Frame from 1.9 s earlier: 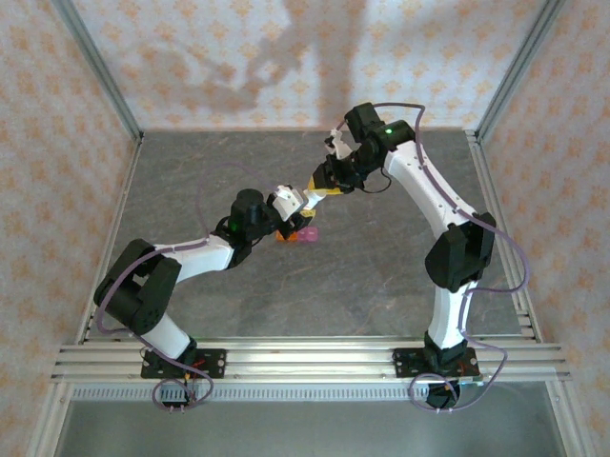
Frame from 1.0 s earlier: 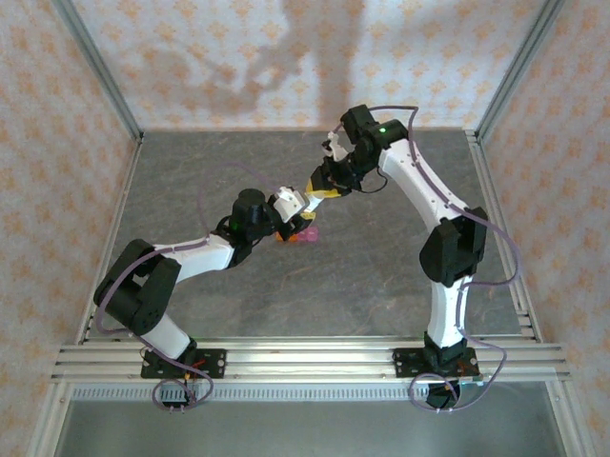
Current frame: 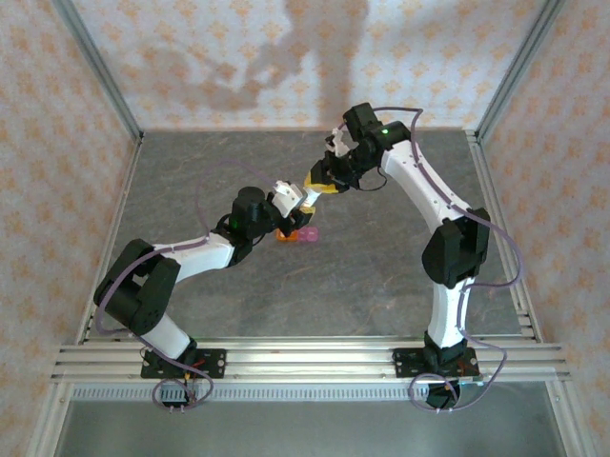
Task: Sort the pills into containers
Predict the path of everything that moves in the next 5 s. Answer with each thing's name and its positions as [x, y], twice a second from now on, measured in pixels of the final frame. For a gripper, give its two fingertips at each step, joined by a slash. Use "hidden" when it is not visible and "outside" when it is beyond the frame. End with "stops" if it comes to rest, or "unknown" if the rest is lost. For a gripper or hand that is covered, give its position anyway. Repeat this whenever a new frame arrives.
white pill bottle: [313, 196] [313, 196] [314, 195] [316, 194] [311, 187] [294, 173] [300, 175] stops
robot's left gripper: [305, 197]/[314, 207] [305, 199]/[313, 209] [305, 199]/[313, 209] [311, 194]/[319, 205] [311, 190]/[319, 200] [296, 176]/[305, 184] [306, 178]/[312, 187] stops
robot's right gripper: [310, 186]/[318, 189] [309, 188]/[317, 191] [306, 187]/[318, 191] [301, 183]/[323, 191] [321, 148]/[344, 162] [326, 150]/[346, 161] [306, 154]/[327, 155] [298, 163]/[316, 162] [296, 165]/[310, 164] [299, 166]/[310, 166] [304, 168]/[317, 168]

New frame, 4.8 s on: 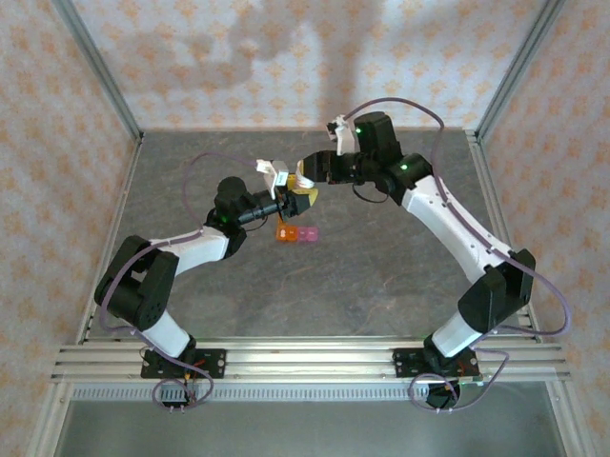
robot's right gripper: [302, 169]/[314, 168] [306, 166]/[320, 166] [304, 164]/[318, 165] [299, 168]/[313, 168] [293, 172]/[306, 173] [309, 147]/[326, 149] [300, 163]/[324, 162] [301, 170]/[320, 168] [303, 170]/[313, 170] [300, 167]/[313, 170] [311, 157]/[335, 161]

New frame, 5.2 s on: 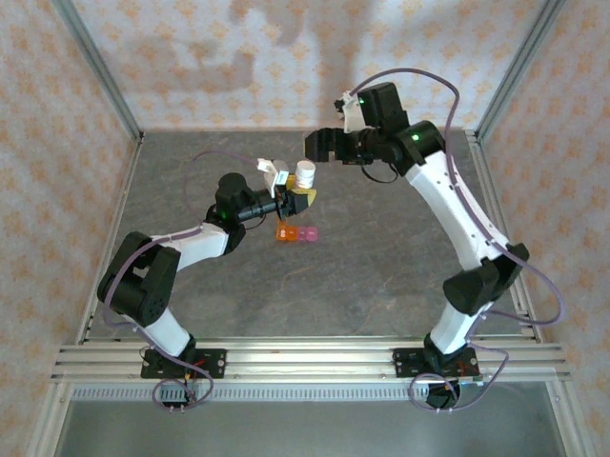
robot's right gripper: [306, 151]/[332, 152] [299, 168]/[320, 166] [302, 169]/[312, 169] [300, 168]/[313, 171] [314, 147]/[339, 156] [305, 154]/[330, 155] [299, 171]/[318, 169] [302, 172]/[313, 171] [299, 175]/[318, 179] [318, 158]/[343, 159] [299, 165]/[321, 164]

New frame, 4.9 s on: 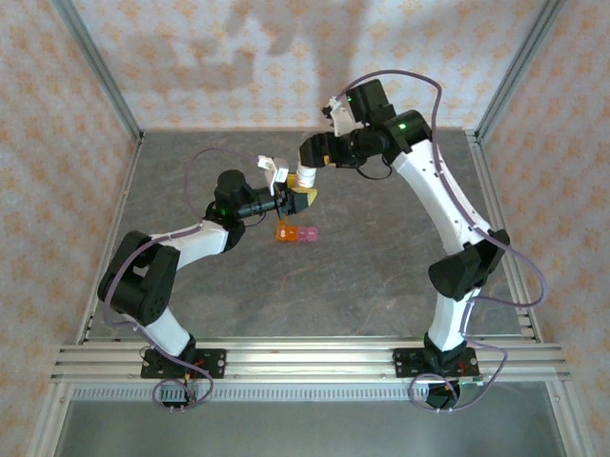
robot's right gripper: [301, 161]/[324, 161] [299, 168]/[316, 168] [303, 172]/[312, 172] [298, 169]/[316, 174] [307, 155]/[335, 159] [297, 169]/[320, 167] [302, 171]/[312, 171] [301, 167]/[314, 172] [316, 147]/[345, 157] [298, 163]/[321, 161] [298, 167]/[315, 166]

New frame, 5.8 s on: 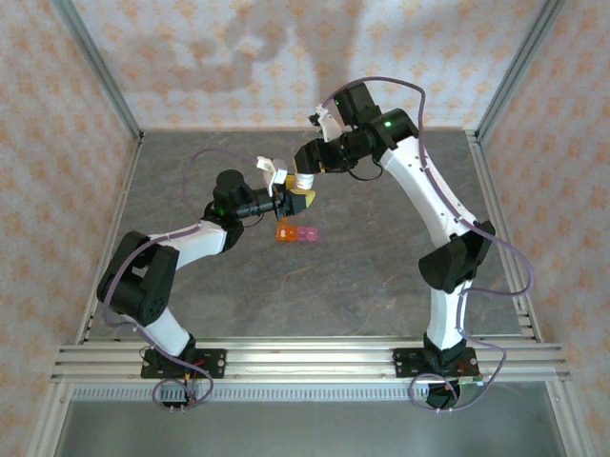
robot's right gripper: [297, 170]/[313, 169] [300, 173]/[310, 174] [300, 172]/[313, 176] [310, 154]/[337, 161] [299, 165]/[323, 165] [297, 167]/[319, 167] [293, 170]/[310, 170] [297, 171]/[308, 172] [296, 168]/[309, 171] [297, 146]/[324, 152] [303, 142]/[332, 142]

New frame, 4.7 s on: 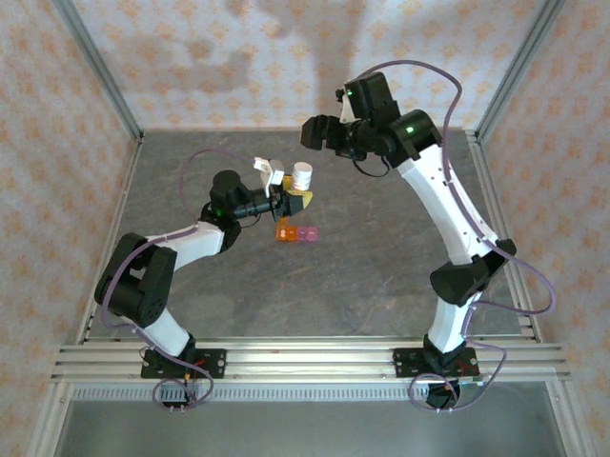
robot's right gripper: [305, 139]/[333, 145] [301, 155]/[329, 152] [299, 162]/[324, 159] [295, 171]/[318, 168] [295, 173]/[312, 171] [298, 176]/[309, 177] [300, 174]/[311, 178] [292, 166]/[311, 172] [287, 144]/[321, 153] [297, 135]/[329, 139] [292, 149]/[318, 148]

